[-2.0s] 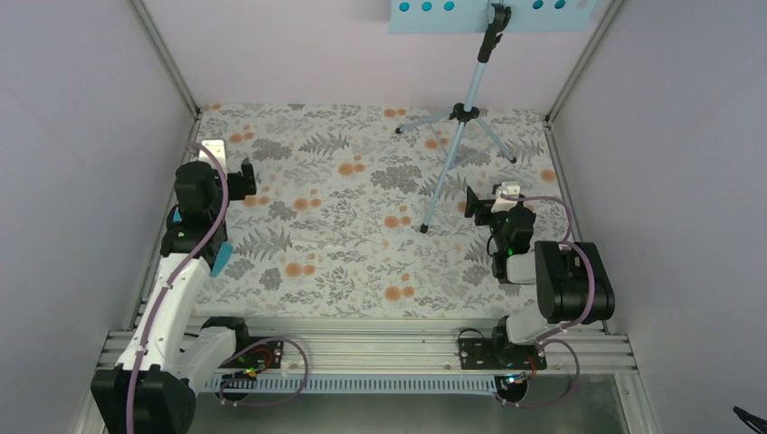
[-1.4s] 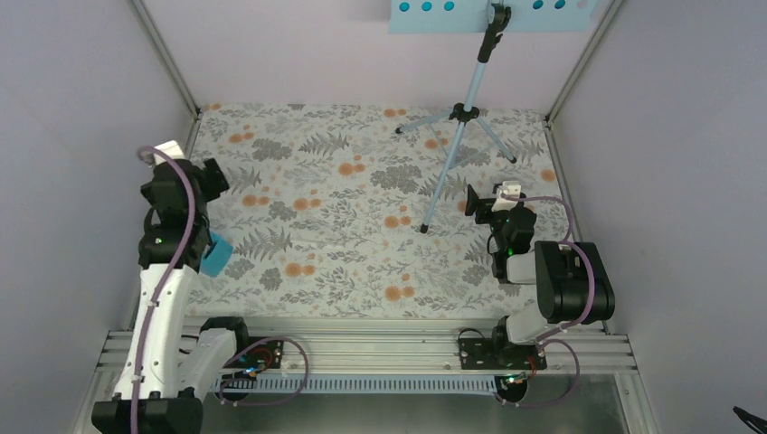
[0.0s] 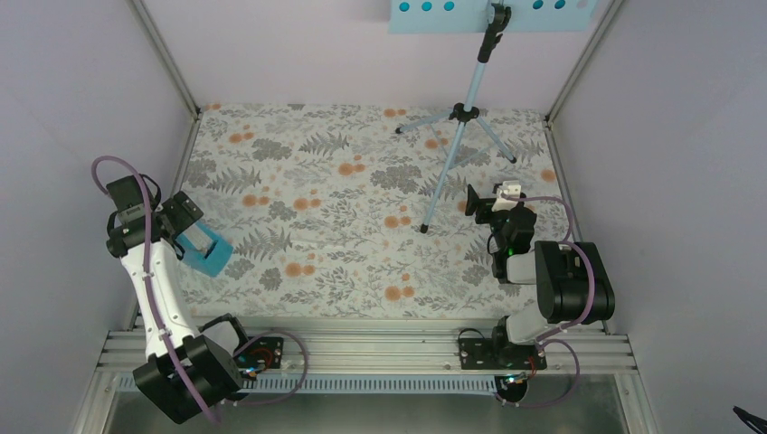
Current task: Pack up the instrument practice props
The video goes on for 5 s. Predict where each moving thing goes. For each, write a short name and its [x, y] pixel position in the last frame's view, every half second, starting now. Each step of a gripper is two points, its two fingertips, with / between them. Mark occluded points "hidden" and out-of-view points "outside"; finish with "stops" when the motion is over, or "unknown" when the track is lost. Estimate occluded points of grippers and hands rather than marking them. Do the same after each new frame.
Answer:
blue metronome: [205, 248] [207, 247] [224, 244] [263, 236] [316, 223] [338, 216] [338, 213] [338, 213] [338, 213] [339, 215] [342, 221]
robot's left gripper: [154, 234]/[189, 207] [167, 229]/[195, 211] [181, 221]/[204, 210] [234, 206]/[257, 202] [300, 188]/[321, 190] [317, 185]/[353, 192] [252, 128]/[294, 131] [243, 144]/[286, 149] [285, 152]/[321, 164] [324, 175]/[350, 188] [337, 182]/[350, 190]
robot's right gripper: [471, 185]/[506, 184] [471, 185]/[506, 184] [471, 185]/[506, 184] [471, 185]/[506, 184] [471, 185]/[506, 184] [471, 185]/[506, 184] [471, 185]/[507, 184] [477, 174]/[515, 172] [446, 151]/[474, 142] [444, 169]/[473, 160] [445, 175]/[476, 167]

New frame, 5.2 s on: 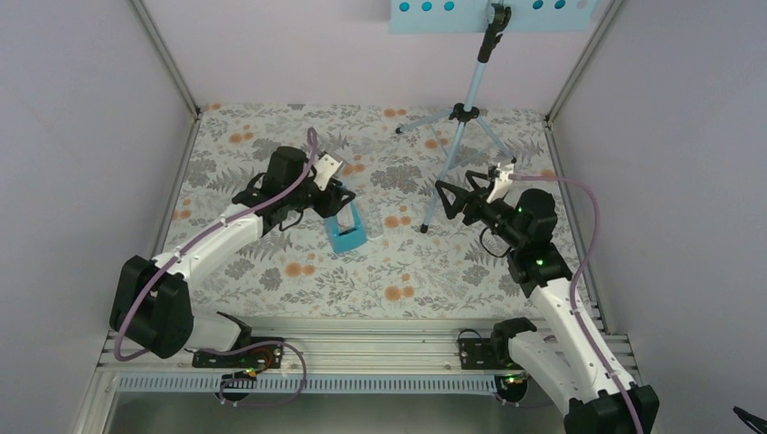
blue metronome: [344, 223] [363, 247] [363, 247] [363, 247] [361, 246] [361, 246] [358, 246] [354, 247] [349, 249] stops
clear plastic cover: [363, 218] [371, 228] [372, 228] [372, 228] [372, 228] [372, 228] [372, 228] [370, 230] stops
robot's left gripper: [343, 186]/[354, 196] [370, 209]/[376, 222] [323, 161]/[350, 189] [313, 159]/[343, 182] [309, 158]/[341, 180] [306, 157]/[339, 178] [306, 157]/[339, 178] [304, 156]/[338, 177] [294, 154]/[330, 173] stops
robot's right gripper: [437, 183]/[465, 174] [413, 209]/[438, 195] [381, 261]/[399, 237] [363, 271]/[382, 249] [346, 278]/[369, 257] [339, 289]/[361, 265] [368, 272]/[389, 255] [343, 299]/[357, 273] [373, 254]/[393, 231] [353, 249]/[368, 217] [342, 244]/[354, 209]

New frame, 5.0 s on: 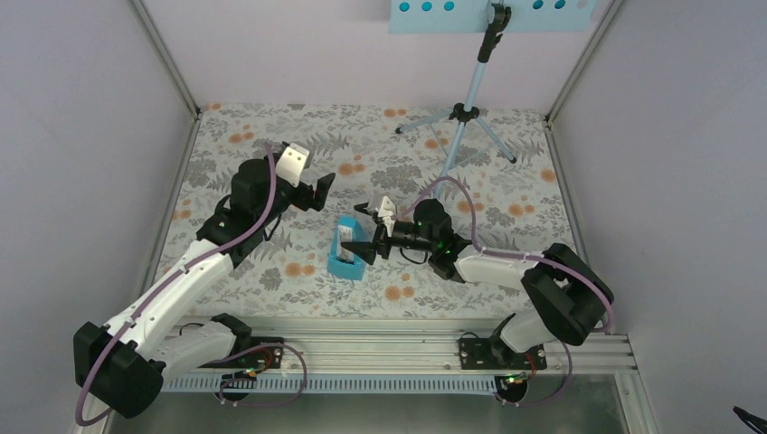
robot's left gripper: [298, 156]/[334, 175] [298, 156]/[334, 176] [299, 157]/[335, 176] [299, 157]/[335, 176] [300, 157]/[336, 177] [301, 158]/[337, 177] [301, 158]/[337, 177] [302, 158]/[338, 178] [298, 160]/[334, 179] [295, 187]/[329, 203] [317, 225]/[344, 245]
robot's right gripper: [342, 244]/[354, 208] [337, 242]/[351, 208] [345, 240]/[358, 212] [346, 238]/[358, 214] [347, 235]/[357, 214] [348, 231]/[358, 212] [347, 234]/[359, 211] [342, 230]/[356, 205] [347, 233]/[365, 198] [402, 219]/[432, 195] [413, 224]/[444, 207]

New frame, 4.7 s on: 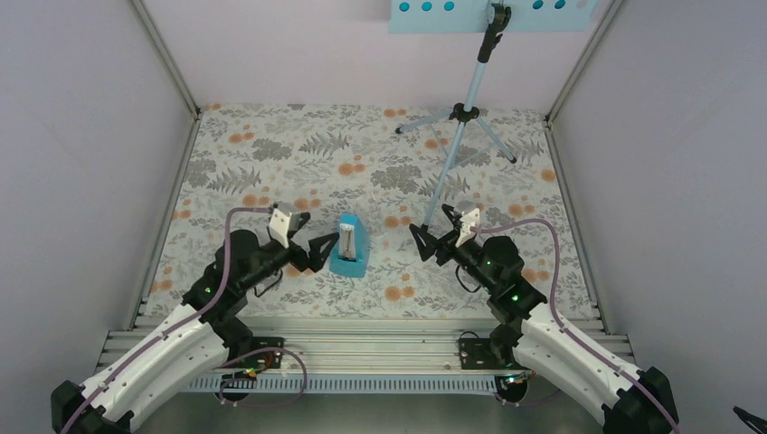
robot's left gripper: [310, 215]/[338, 234] [325, 224]/[350, 245] [333, 230]/[354, 247] [335, 229]/[350, 242] [337, 228]/[354, 241] [341, 228]/[353, 238] [337, 225]/[356, 241] [327, 238]/[352, 253] [330, 248]/[354, 260] [332, 251]/[354, 264] [325, 249]/[350, 262]
robot's right gripper: [412, 225]/[443, 206] [413, 227]/[444, 210] [415, 229]/[445, 213] [415, 229]/[446, 213] [416, 229]/[447, 213] [417, 229]/[448, 213] [417, 231]/[448, 215] [406, 241]/[423, 234] [381, 242]/[393, 238] [360, 237]/[371, 233] [357, 233]/[372, 226]

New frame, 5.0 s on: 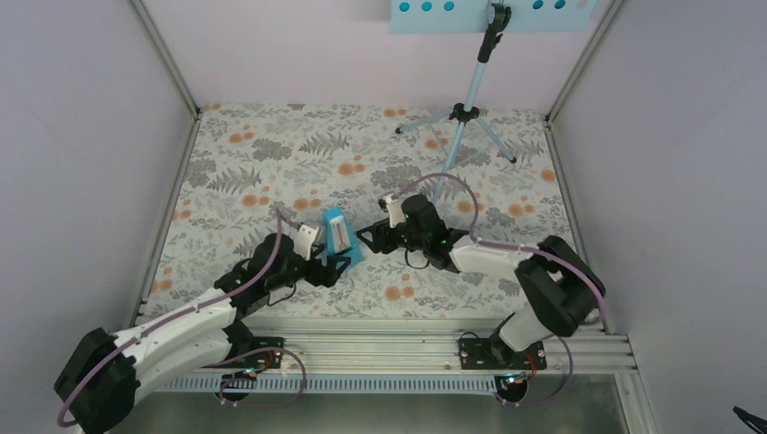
clear plastic cover: [367, 235] [367, 235] [367, 235] [367, 235] [367, 235] [382, 235] [393, 243] [398, 258] stops
robot's left gripper: [325, 246]/[350, 259] [304, 184]/[339, 199] [281, 144]/[322, 163] [281, 164]/[320, 184] [280, 162]/[320, 181] [280, 162]/[320, 182] [311, 172]/[343, 200] [376, 225]/[384, 259] [386, 259]/[386, 271] [387, 271]/[387, 280] [390, 281]/[389, 284]
robot's right gripper: [358, 233]/[374, 226] [375, 238]/[399, 228] [370, 246]/[394, 233] [368, 237]/[388, 226] [371, 231]/[385, 224] [382, 228]/[396, 222] [399, 235]/[413, 229] [398, 268]/[409, 261] [397, 278]/[406, 270] stops

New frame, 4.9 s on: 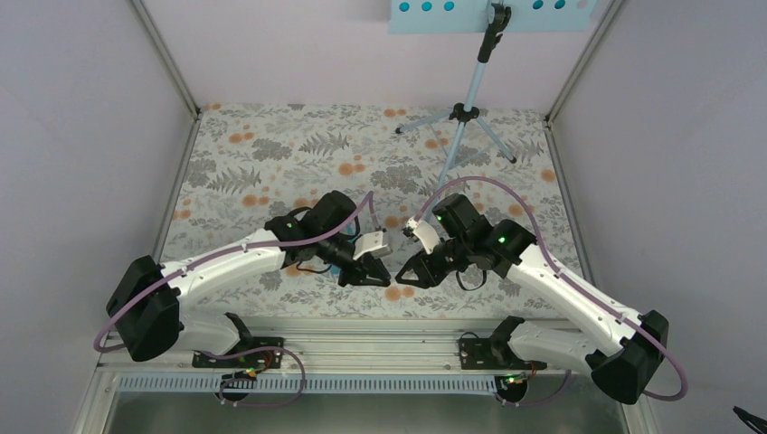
clear plastic cover: [397, 261] [397, 261] [393, 259] [391, 258] [390, 258] [391, 260] [392, 263] [388, 264] [378, 261] [365, 250] [352, 239]
robot's left gripper: [389, 280]/[389, 284] [392, 286]/[392, 286] [389, 278]/[389, 279] [387, 253]/[388, 253] [387, 250]/[387, 251] [387, 251]/[387, 252] [369, 218]/[384, 239] [326, 195]/[350, 204] [327, 200]/[341, 205] [330, 205]/[340, 209] [333, 205]/[340, 210]
robot's right gripper: [398, 279]/[407, 271] [396, 278]/[408, 267] [396, 258]/[419, 239] [394, 235]/[405, 218] [385, 234]/[393, 221] [383, 235]/[388, 225] [391, 235]/[399, 224] [387, 250]/[396, 237] [375, 253]/[385, 241] [363, 255]/[374, 242] [348, 244]/[361, 231]

